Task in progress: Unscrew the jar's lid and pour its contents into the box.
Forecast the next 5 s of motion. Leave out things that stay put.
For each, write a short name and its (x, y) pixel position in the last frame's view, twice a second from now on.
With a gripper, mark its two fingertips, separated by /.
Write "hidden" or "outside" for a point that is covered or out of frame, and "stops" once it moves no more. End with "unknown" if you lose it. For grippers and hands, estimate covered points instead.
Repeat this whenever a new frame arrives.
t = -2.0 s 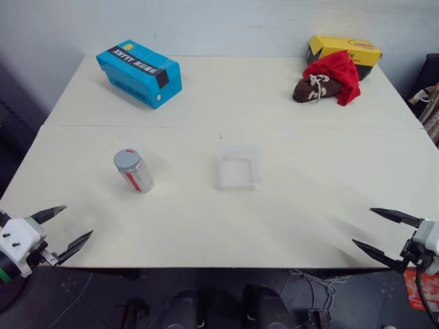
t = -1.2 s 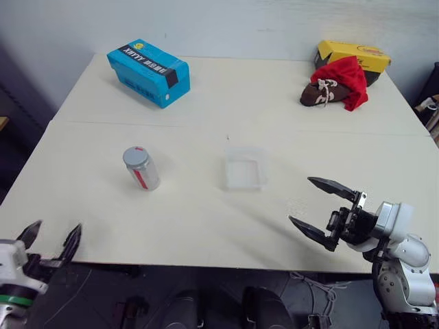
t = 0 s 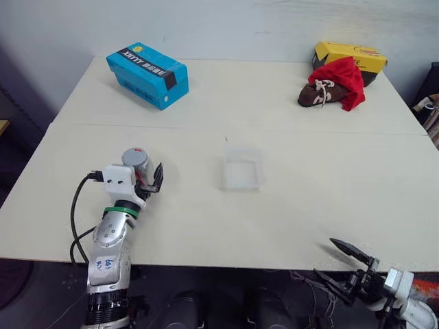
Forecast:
silver jar with red stripe: (141, 171) (153, 140) (223, 173) (224, 172) (224, 173) (230, 186) (224, 169) (228, 173) (228, 173) (225, 173) (225, 173)
round gray jar lid: (135, 158) (144, 123) (224, 154) (224, 154) (224, 153) (231, 170) (224, 151) (230, 153) (230, 153) (226, 155) (226, 156)
left gripper: (128, 163)/(161, 162) (145, 132)/(169, 138) (230, 156)/(237, 182) (230, 155)/(237, 181) (231, 156)/(238, 182) (238, 170)/(242, 199) (229, 152)/(236, 179) (235, 156)/(243, 180) (235, 155)/(243, 180) (231, 158)/(239, 182) (232, 158)/(240, 182)
right gripper: (329, 238)/(313, 269) (300, 178)/(284, 217) (211, 115)/(191, 158) (211, 135)/(198, 171) (211, 137)/(202, 163) (213, 155)/(215, 191) (224, 133)/(207, 179) (212, 123)/(205, 166) (213, 128)/(206, 166) (231, 127)/(226, 163) (228, 122)/(223, 161)

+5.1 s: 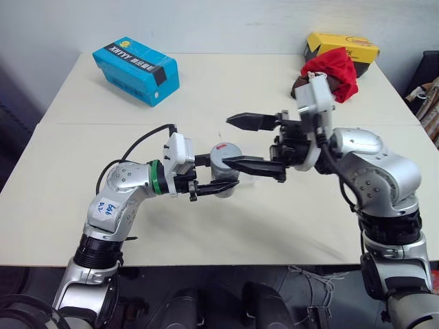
silver jar with red stripe: (225, 173) (225, 173) (224, 173) (224, 172) (222, 172) (222, 175) (222, 175) (223, 175) (223, 175) (222, 175) (215, 170)
round gray jar lid: (226, 156) (225, 155) (225, 154) (224, 154) (222, 154) (222, 156) (222, 156) (223, 156) (223, 156) (222, 156) (258, 135)
left gripper: (232, 158)/(240, 182) (232, 158)/(240, 181) (231, 157)/(239, 180) (230, 156)/(238, 180) (228, 156)/(236, 180) (228, 159)/(236, 182) (228, 159)/(236, 182) (229, 159)/(237, 182) (229, 159)/(237, 182) (228, 159)/(236, 182) (221, 157)/(229, 178)
right gripper: (226, 121)/(222, 160) (213, 127)/(207, 165) (213, 131)/(208, 168) (219, 132)/(214, 168) (229, 138)/(224, 170) (223, 128)/(219, 166) (216, 129)/(212, 166) (215, 131)/(209, 167) (215, 137)/(210, 169) (211, 142)/(207, 169) (249, 121)/(241, 144)

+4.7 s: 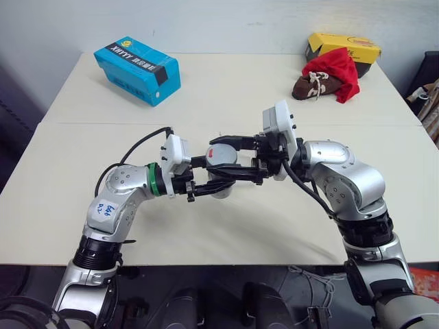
silver jar with red stripe: (222, 175) (211, 167) (215, 147) (219, 127) (227, 110) (243, 108) (228, 112) (170, 121) (111, 150) (86, 161) (84, 163)
round gray jar lid: (222, 156) (283, 121) (303, 145) (324, 169) (341, 188) (343, 188) (343, 187) (337, 185) (340, 188) stops
left gripper: (228, 159)/(236, 182) (217, 155)/(225, 175) (222, 136)/(227, 155) (227, 117)/(229, 135) (236, 101)/(238, 115) (252, 104)/(260, 107) (236, 103)/(243, 115) (169, 110)/(186, 121) (104, 141)/(127, 144) (70, 165)/(99, 169) (80, 185)/(103, 206)
right gripper: (209, 143)/(206, 169) (275, 106)/(264, 127) (291, 126)/(277, 149) (306, 146)/(290, 172) (319, 162)/(300, 189) (319, 163)/(299, 187) (318, 161)/(297, 186) (314, 153)/(295, 184) (295, 164)/(283, 202) (315, 178)/(303, 215) (342, 179)/(333, 215)

